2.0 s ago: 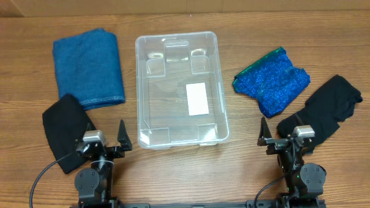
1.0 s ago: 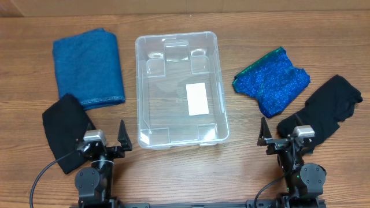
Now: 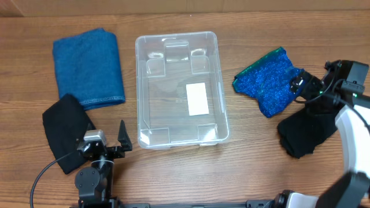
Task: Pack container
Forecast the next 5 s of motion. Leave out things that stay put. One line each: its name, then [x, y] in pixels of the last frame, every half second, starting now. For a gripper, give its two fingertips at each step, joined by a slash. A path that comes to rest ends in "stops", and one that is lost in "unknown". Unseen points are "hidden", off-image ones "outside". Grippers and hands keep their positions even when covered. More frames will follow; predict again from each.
blue sequined cloth: [272, 81] [263, 73] [251, 61] [239, 49] [211, 63] [184, 77] [166, 87] [170, 90] [183, 86] stops
clear plastic container: [182, 90] [182, 90] [182, 90] [182, 90] [179, 91] [176, 91] [174, 92] [178, 91] [187, 89] stops
robot's right gripper: [291, 83]/[314, 97] [281, 90]/[298, 102] [279, 88]/[280, 88] [240, 49]/[240, 49] [204, 55]/[204, 55] [185, 56]/[185, 55] [167, 74]/[167, 73] [178, 83]/[197, 69] [232, 45]/[265, 42] [323, 109]/[339, 135] [310, 120]/[322, 143]

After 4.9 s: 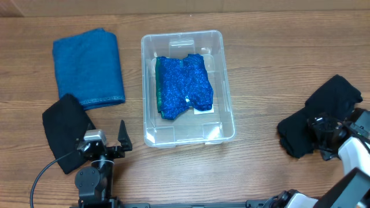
folded black cloth: [307, 131] [290, 126] [240, 69] [204, 111] [191, 123] [188, 123] stops
small black cloth: [334, 100] [334, 100] [334, 100] [334, 100] [334, 100] [334, 100] [334, 100] [334, 100] [315, 87] [221, 90] [196, 111]
robot's right gripper: [310, 122]/[323, 145] [297, 122]/[297, 123] [240, 58]/[241, 58] [198, 111]/[198, 110] [185, 127]/[185, 118] [234, 54]/[268, 46] [346, 84]/[363, 107] [334, 101]/[349, 120] [322, 90]/[323, 91] [226, 74]/[227, 73] [200, 118]/[200, 117]

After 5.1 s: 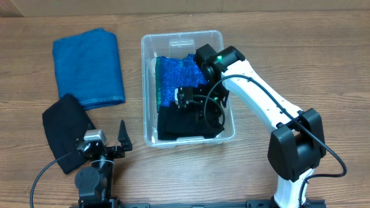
long folded black cloth: [72, 133] [72, 133] [72, 133] [72, 133] [72, 133] [75, 132] [86, 127] [107, 101] [133, 88] [159, 79] [180, 72]
robot's left gripper: [91, 125]/[121, 121] [91, 125]/[121, 121] [91, 125]/[121, 121] [72, 144]/[103, 128] [36, 153]/[51, 124] [46, 168]/[57, 140] [72, 132]/[73, 129] [95, 101]/[96, 101] [173, 75]/[174, 75] [180, 67]/[181, 66] [152, 60]/[177, 52]
robot's right gripper: [199, 121]/[198, 114] [221, 62]/[254, 42] [322, 71]/[348, 91] [283, 98]/[310, 110] [279, 97]/[307, 107] stops

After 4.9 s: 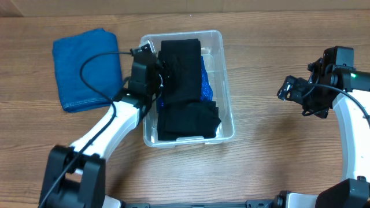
folded blue denim: [88, 70] [88, 70] [88, 70] [88, 70] [96, 67] [95, 50] [128, 60] [170, 77] [187, 84] stops
robot's left gripper: [158, 65]/[180, 55] [75, 81]/[103, 66] [43, 87]/[55, 67] [51, 87]/[65, 69] [75, 73]/[81, 68] [84, 46]/[86, 45] [191, 45]/[193, 45] [175, 70]/[189, 67] [174, 46]/[174, 46] [169, 46]/[169, 46] [163, 67]/[163, 67]

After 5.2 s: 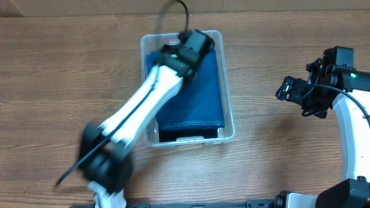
robot's left gripper: [161, 55]/[168, 59] [183, 104]/[187, 104] [93, 70]/[124, 53] [85, 114]/[118, 102] [90, 162]/[120, 151] [90, 163]/[120, 151] [90, 163]/[120, 151] [90, 156]/[118, 145] [93, 122]/[126, 122] stops
robot's right gripper: [278, 97]/[306, 107] [278, 97]/[306, 107] [250, 84]/[279, 83] [278, 104]/[314, 104] [277, 130]/[312, 129] [268, 114]/[301, 111] [261, 118]/[292, 115] stops

